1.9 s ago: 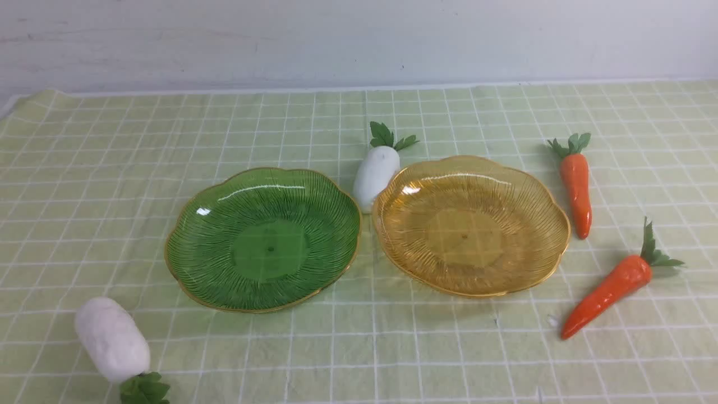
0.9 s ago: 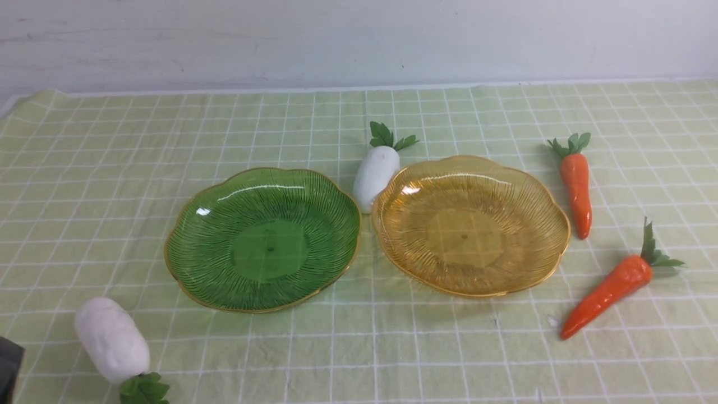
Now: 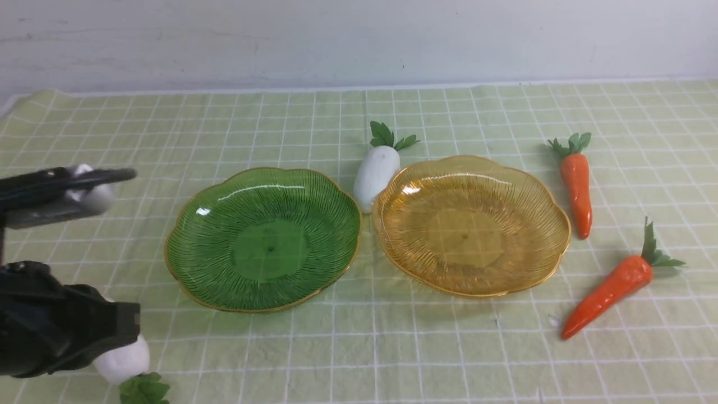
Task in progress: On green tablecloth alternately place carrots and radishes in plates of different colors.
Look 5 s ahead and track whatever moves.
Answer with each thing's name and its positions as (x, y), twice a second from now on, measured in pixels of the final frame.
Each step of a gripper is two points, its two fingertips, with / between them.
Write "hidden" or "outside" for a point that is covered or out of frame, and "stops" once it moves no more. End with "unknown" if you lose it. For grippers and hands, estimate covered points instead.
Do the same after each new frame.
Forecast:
white radish with green leaves: (118, 349) (118, 349) (118, 349) (116, 277) (178, 236) (243, 237) (243, 238) (241, 238) (241, 238) (229, 241) (232, 240)
white radish with green leaves: (379, 167) (379, 167) (379, 167) (379, 167) (379, 167) (379, 167) (379, 167) (379, 167) (374, 167) (363, 150) (333, 65)
orange carrot with green leaves: (619, 286) (619, 286) (619, 286) (619, 286) (618, 287) (627, 294) (569, 192) (512, 232) (486, 230) (471, 229) (471, 229)
robot's left gripper: (130, 329)/(130, 329) (115, 332)/(115, 332) (70, 342)/(126, 318) (83, 338)/(127, 321) (199, 189)/(236, 184) (230, 206)/(275, 202) (356, 99)/(357, 99) (360, 147)/(392, 154) (360, 155)/(393, 163) (359, 142)/(385, 149) (322, 48)/(355, 56)
robot's right gripper: outside outside (676, 287)/(676, 287) outside (627, 258)/(674, 273) (610, 281)/(640, 291) (549, 170)/(573, 176) (491, 218)/(516, 223) (481, 198)/(517, 205) (495, 161)/(532, 165) (569, 174)/(609, 181)

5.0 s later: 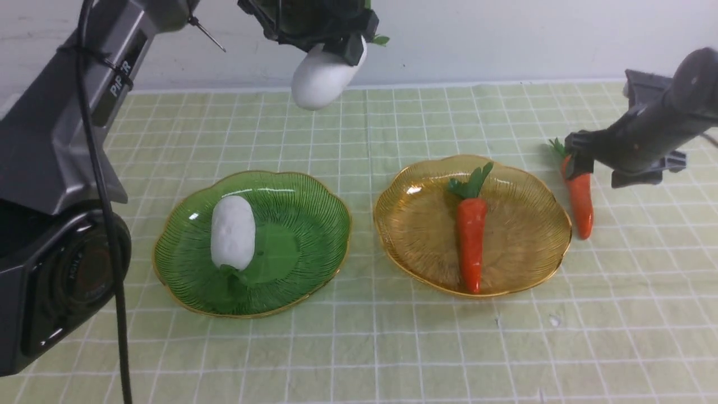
white radish with green leaves: (333, 65) (266, 175) (258, 239) (263, 251) stops
orange carrot with green leaves: (576, 183) (595, 157) (524, 198) (507, 217) (506, 226) stops
robot's left gripper: (322, 48)/(355, 56) (254, 158)/(290, 163) (241, 239)/(276, 244) (238, 176)/(264, 180) (109, 207)/(109, 207) (43, 343)/(43, 343) (46, 353)/(46, 353) (43, 352)/(43, 352) outside stops
robot's right gripper: (569, 174)/(609, 181) (583, 167)/(601, 171) (504, 201)/(521, 203) (512, 193)/(557, 196) outside outside outside outside outside outside outside

